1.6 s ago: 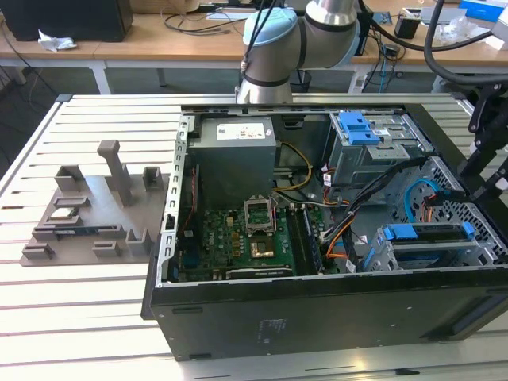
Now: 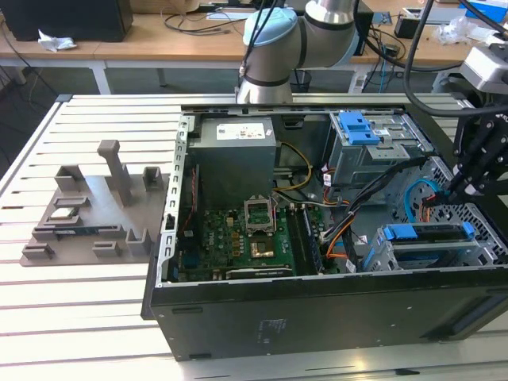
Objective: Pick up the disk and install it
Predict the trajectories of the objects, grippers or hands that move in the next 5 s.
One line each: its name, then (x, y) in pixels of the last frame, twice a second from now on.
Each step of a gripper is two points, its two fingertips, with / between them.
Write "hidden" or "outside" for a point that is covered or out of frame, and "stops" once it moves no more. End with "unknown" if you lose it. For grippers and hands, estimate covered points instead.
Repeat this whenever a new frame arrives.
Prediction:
power cable with black connector: (430, 206) (431, 207) (432, 208) (433, 209) (434, 212) stops
gripper: (446, 195)/(449, 201) (446, 195)/(449, 201) (446, 196)/(449, 200) (449, 203)/(451, 208) (446, 212)/(449, 217) (444, 217)/(447, 222) (442, 219)/(445, 223) stops

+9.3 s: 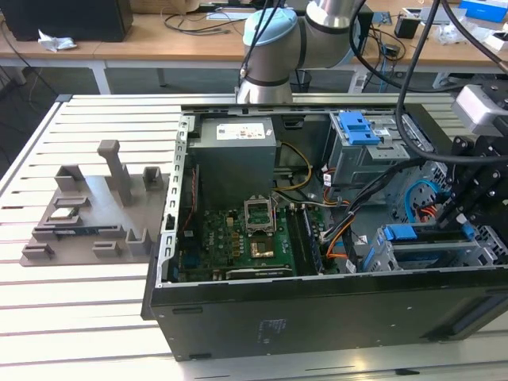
gripper: (438, 223)/(440, 227) (437, 222)/(440, 228) (446, 209)/(449, 214) (459, 194)/(459, 194) (466, 185)/(466, 185) (464, 183)/(467, 187) (460, 175)/(473, 195) (457, 176)/(470, 197) (448, 180)/(461, 201) (438, 187)/(450, 208) (434, 190)/(445, 211)

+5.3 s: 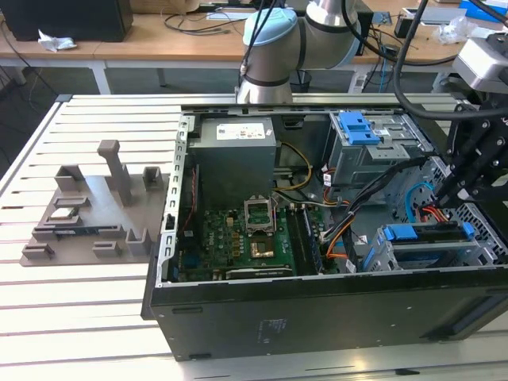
gripper: (436, 195)/(442, 207) (438, 199)/(440, 203) (438, 200)/(440, 204) (439, 208)/(441, 212) (436, 213)/(438, 217) (433, 216)/(435, 220) (432, 218)/(434, 222) stops

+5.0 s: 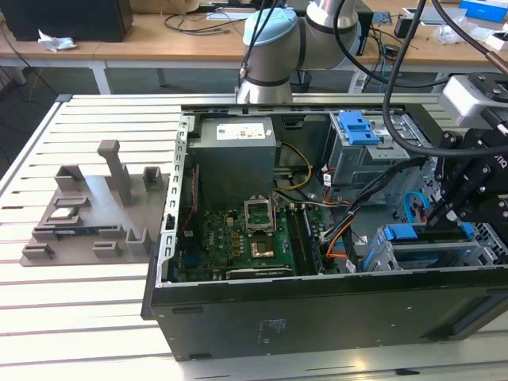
gripper: (428, 220)/(431, 224) (430, 219)/(432, 223) (429, 221)/(431, 225) (428, 222)/(430, 226) (428, 223)/(430, 227) (427, 219)/(432, 228) (432, 210)/(437, 219) (439, 205)/(439, 206) (437, 208)/(437, 208) (433, 214)/(434, 214) (429, 220)/(429, 221)

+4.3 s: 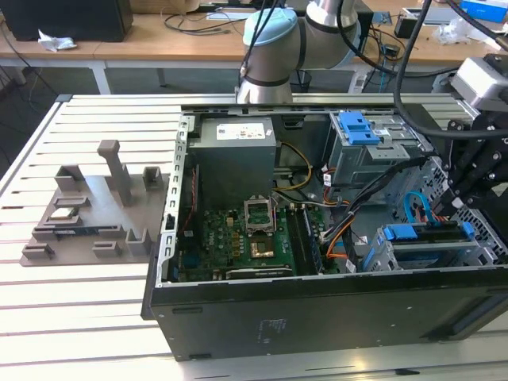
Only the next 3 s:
gripper: (435, 212)/(435, 212) (431, 218)/(431, 218) (428, 222)/(428, 223) (435, 213)/(435, 213) (447, 195)/(447, 196) (453, 187)/(453, 187) (453, 187)/(454, 187)

